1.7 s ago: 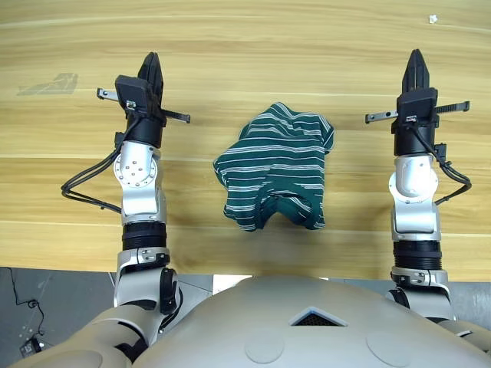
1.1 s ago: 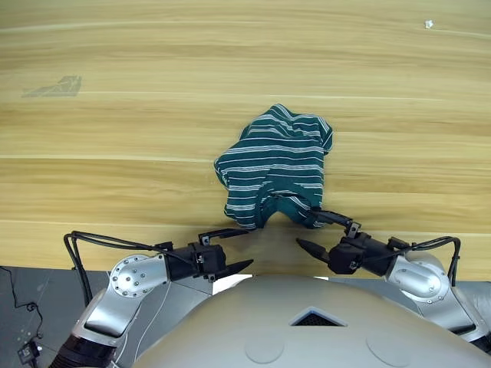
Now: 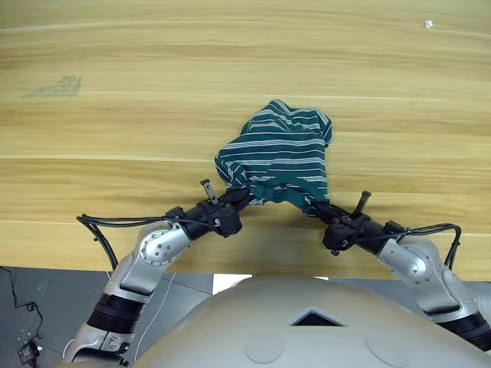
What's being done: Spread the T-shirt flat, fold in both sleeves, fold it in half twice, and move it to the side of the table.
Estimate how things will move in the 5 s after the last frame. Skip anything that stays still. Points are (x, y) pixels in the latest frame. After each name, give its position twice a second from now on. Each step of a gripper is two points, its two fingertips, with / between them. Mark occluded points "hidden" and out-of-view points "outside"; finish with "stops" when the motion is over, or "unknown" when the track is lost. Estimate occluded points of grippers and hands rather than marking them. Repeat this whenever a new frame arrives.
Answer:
green striped T-shirt: (277, 156) (289, 113) (301, 70) (299, 93) (294, 131) (291, 157) (290, 161) (289, 161) (282, 161) (275, 161) (272, 161)
left gripper: (249, 191)/(252, 196) (216, 104)/(219, 107) (182, 17)/(185, 18) (190, 70)/(193, 72) (209, 156)/(211, 161) (218, 185)/(219, 190) (213, 140)/(215, 144) (212, 150)/(214, 154) (204, 153)/(205, 157) (195, 156)/(197, 160) (187, 148)/(189, 152)
right gripper: (314, 203)/(311, 209) (361, 111)/(358, 114) (409, 18)/(405, 19) (391, 73)/(388, 74) (357, 163)/(354, 167) (353, 193)/(351, 197) (382, 145)/(381, 148) (369, 156)/(369, 159) (356, 154)/(355, 158) (343, 153)/(341, 156) (354, 145)/(352, 148)

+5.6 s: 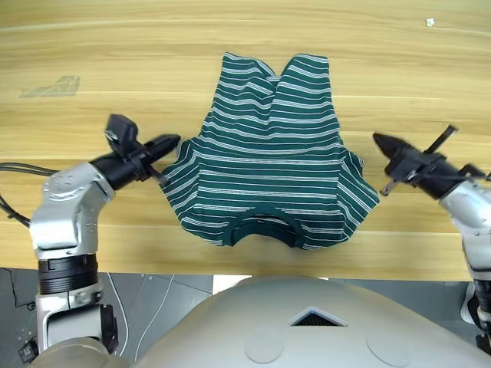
green striped T-shirt: (271, 161) (271, 160) (273, 159) (275, 157) (278, 156) (282, 154) (284, 154) (285, 154) (288, 154) (292, 153) (293, 154)
left gripper: (178, 136)/(180, 139) (232, 102)/(233, 106) (235, 108)/(236, 112) (204, 138)/(205, 144) (173, 169)/(174, 176) (165, 175)/(175, 180) (185, 169)/(187, 174) (183, 165)/(184, 169) (209, 183)/(214, 190) (227, 187)/(234, 196) (209, 135)/(213, 139)
right gripper: (375, 133)/(373, 136) (331, 107)/(330, 110) (317, 96)/(316, 99) (323, 95)/(322, 99) (329, 95)/(328, 99) (338, 96)/(336, 100) (341, 98)/(339, 102) (378, 105)/(376, 107) (383, 150)/(374, 156) (386, 187)/(374, 196) (383, 192)/(379, 197)

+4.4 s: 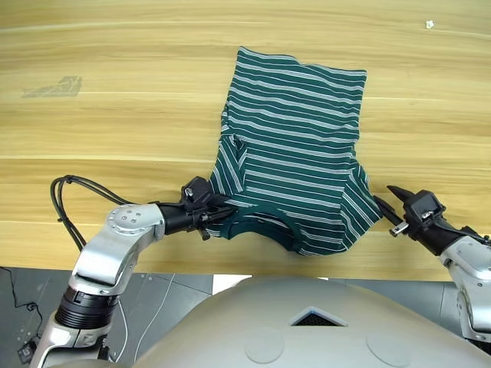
green striped T-shirt: (292, 153) (293, 154) (307, 155) (320, 156) (318, 156) (317, 156) (316, 158) (317, 161) (314, 153) (308, 128) (305, 113)
left gripper: (231, 198)/(238, 208) (212, 145)/(217, 151) (211, 129)/(214, 132) (222, 146)/(224, 152) (236, 177)/(239, 191) (249, 208)/(253, 230) (255, 224)/(258, 243) (256, 229)/(258, 239) (254, 199)/(255, 203) (245, 115)/(248, 120) (232, 57)/(240, 62)
right gripper: (387, 186)/(373, 195) (384, 191)/(378, 197) (394, 176)/(392, 181) (402, 167)/(399, 175) (391, 187)/(389, 204) (380, 208)/(378, 232) (376, 221)/(374, 242) (376, 230)/(375, 241) (374, 204)/(373, 209) (368, 124)/(367, 129) (371, 65)/(367, 74)

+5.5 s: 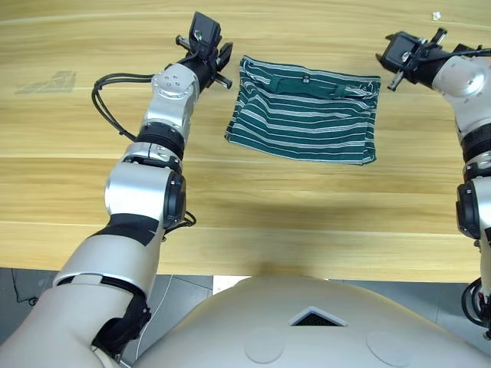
green striped T-shirt: (305, 113) (305, 113) (300, 130) (296, 147) (281, 146) (261, 134) (262, 133) (263, 143) (264, 145) stops
left gripper: (213, 39)/(232, 43) (282, 101)/(283, 104) (287, 125)/(288, 128) (292, 148)/(293, 152) (262, 129)/(264, 132) (209, 82)/(213, 84) (219, 112)/(221, 115) (212, 145)/(214, 148) (220, 148)/(222, 151) (229, 151)/(231, 155) (226, 172)/(228, 176)
right gripper: (386, 37)/(376, 55) (319, 100)/(318, 104) (324, 113)/(323, 116) (329, 125)/(328, 129) (328, 129)/(327, 132) (323, 127)/(321, 130) (305, 127)/(304, 131) (284, 153)/(282, 157) (288, 146)/(287, 150) (293, 139)/(291, 143) (301, 140)/(299, 144)

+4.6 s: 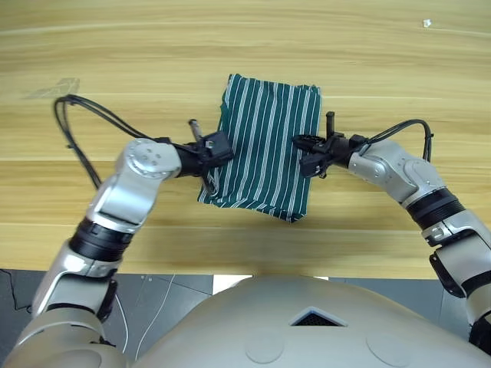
green striped T-shirt: (265, 147) (267, 147) (271, 149) (275, 151) (278, 155) (279, 164) (279, 173) (270, 155) (261, 136) (253, 121) (253, 120)
left gripper: (231, 152)/(232, 156) (225, 177)/(227, 181) (230, 191)/(234, 198) (238, 202)/(244, 213) (244, 210)/(250, 225) (240, 212)/(243, 222) (236, 213)/(236, 220) (225, 154)/(228, 162) (214, 94)/(221, 103) (213, 56)/(223, 66) (222, 103)/(227, 108)
right gripper: (294, 137)/(292, 141) (303, 141)/(301, 145) (306, 157)/(306, 168) (309, 176)/(309, 195) (312, 195)/(313, 218) (316, 210)/(316, 224) (320, 225)/(318, 229) (308, 179)/(306, 183) (296, 133)/(294, 137) (285, 107)/(283, 111) (300, 118)/(299, 122)

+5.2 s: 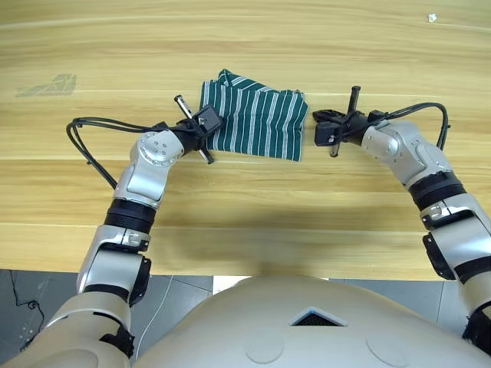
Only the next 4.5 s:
green striped T-shirt: (252, 119) (284, 146) (287, 147) (290, 148) (297, 149) (318, 147) (322, 146) (333, 150) (370, 164) (375, 169)
left gripper: (219, 120)/(221, 124) (268, 148)/(269, 151) (270, 152)/(272, 156) (273, 157)/(275, 160) (263, 151)/(265, 154) (202, 103)/(205, 106) (194, 101)/(197, 103) (198, 112)/(201, 114) (200, 115)/(202, 118) (188, 80)/(191, 81)
right gripper: (313, 112)/(312, 116) (301, 82)/(298, 85) (297, 94)/(295, 97) (294, 106)/(292, 109) (294, 114)/(292, 118) (310, 111)/(308, 115) (299, 122)/(297, 126) (300, 141)/(298, 145) (334, 156)/(333, 160) (415, 46)/(411, 47)

